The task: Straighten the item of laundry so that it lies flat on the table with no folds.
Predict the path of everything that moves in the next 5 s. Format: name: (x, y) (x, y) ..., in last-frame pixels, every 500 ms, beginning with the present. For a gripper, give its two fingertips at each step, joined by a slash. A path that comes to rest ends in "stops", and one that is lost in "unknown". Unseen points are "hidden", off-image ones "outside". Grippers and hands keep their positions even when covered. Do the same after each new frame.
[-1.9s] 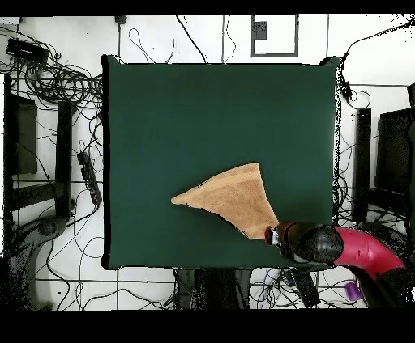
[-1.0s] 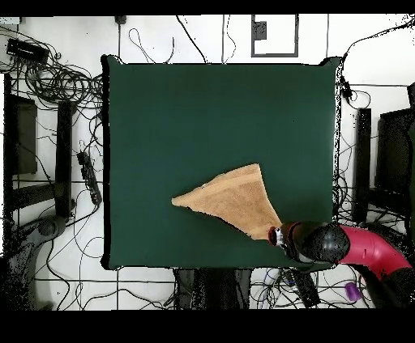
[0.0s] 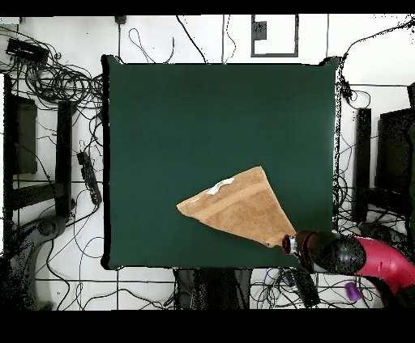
gripper: (288, 238)/(288, 238) (290, 242)/(290, 242) (289, 244)/(289, 244) (289, 244)/(289, 244) (284, 245)/(295, 244) (284, 243)/(296, 242) (281, 243)/(292, 241) (276, 240)/(289, 238) (261, 233)/(273, 230) (245, 223)/(257, 219) (241, 207)/(253, 204)

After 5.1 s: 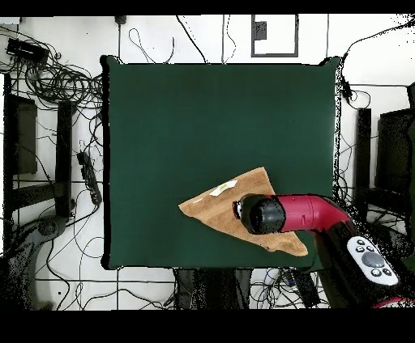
gripper: (243, 202)/(255, 199) (247, 198)/(259, 196) (247, 196)/(259, 194) (247, 196)/(259, 194) (247, 196)/(259, 194) (255, 194)/(257, 194) stops

